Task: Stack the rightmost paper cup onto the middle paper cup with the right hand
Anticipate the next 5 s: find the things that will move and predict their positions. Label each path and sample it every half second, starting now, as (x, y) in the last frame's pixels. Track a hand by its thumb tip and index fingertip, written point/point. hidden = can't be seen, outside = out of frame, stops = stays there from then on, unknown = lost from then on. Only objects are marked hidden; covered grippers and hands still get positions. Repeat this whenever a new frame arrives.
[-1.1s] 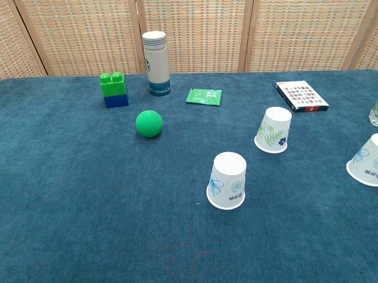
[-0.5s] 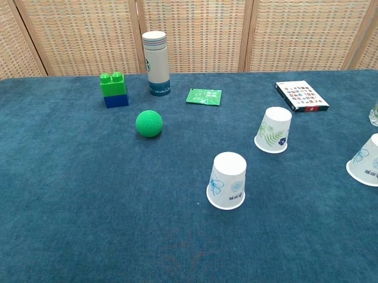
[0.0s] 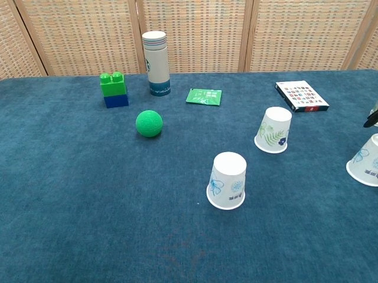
white paper cup with blue butterfly print: (371, 160) (374, 163) (356, 134) (309, 83) (291, 90) (288, 100) (275, 126) stops
white paper cup with blue butterfly print: (227, 180) (227, 180) (227, 180) (227, 180) (227, 180) (227, 180) (227, 180) (227, 180) (227, 181) (228, 182) (227, 154)
right robot hand: (377, 165)/(364, 126) (377, 172)/(375, 147) (372, 142)/(357, 114) (317, 89)/(304, 63) (298, 96)/(285, 71) (295, 106)/(281, 81) (283, 100)/(256, 53) (274, 176)/(221, 124) (252, 191)/(212, 146) (244, 186)/(225, 157) (243, 158)/(229, 127)

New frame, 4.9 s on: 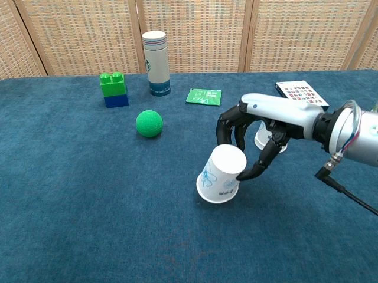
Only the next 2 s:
white paper cup with blue butterfly print: (221, 174) (252, 72) (276, 88) (277, 90) (281, 93)
right robot hand: (237, 179)/(221, 147) (267, 75)/(260, 45) (288, 89)/(283, 64) (289, 90)/(283, 66) (292, 93)/(287, 69)

